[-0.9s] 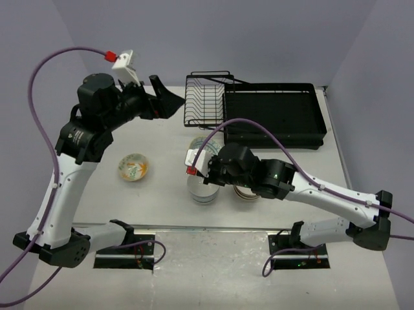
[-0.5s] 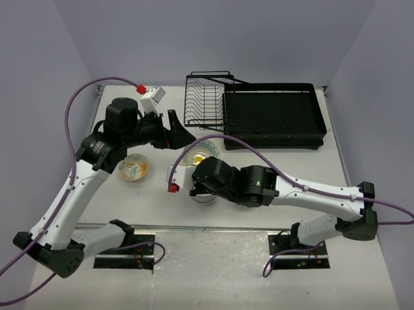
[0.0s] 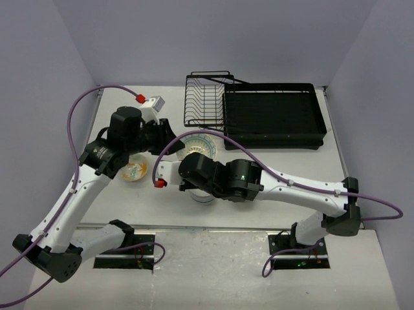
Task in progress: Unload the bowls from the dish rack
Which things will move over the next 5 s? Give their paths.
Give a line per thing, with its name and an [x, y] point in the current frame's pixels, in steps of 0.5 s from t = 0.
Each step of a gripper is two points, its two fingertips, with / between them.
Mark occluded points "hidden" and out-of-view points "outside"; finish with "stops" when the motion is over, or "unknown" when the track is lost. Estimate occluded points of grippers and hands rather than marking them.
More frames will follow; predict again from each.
blue-patterned bowl with yellow centre: [197, 150] [189, 150] [162, 145] [148, 153] [136, 161] [136, 164] [137, 166] stops
robot's left gripper: [178, 144]/[184, 145] [177, 145]/[177, 145] [143, 143]/[143, 143] [118, 155]/[118, 155] [124, 167]/[124, 167] [126, 174]/[126, 174] [126, 173]/[126, 173] [122, 168]/[125, 164] [113, 170]/[128, 156] [86, 153]/[112, 143] [72, 167]/[100, 155]
robot's right gripper: [193, 166]/[193, 166] [187, 167]/[187, 166] [185, 171]/[192, 143] [225, 171]/[247, 148] [230, 179]/[251, 157] [224, 184]/[243, 161] [220, 187]/[238, 163] [218, 189]/[235, 165] [219, 184]/[238, 162] [296, 152]/[323, 153] [314, 166]/[341, 170]

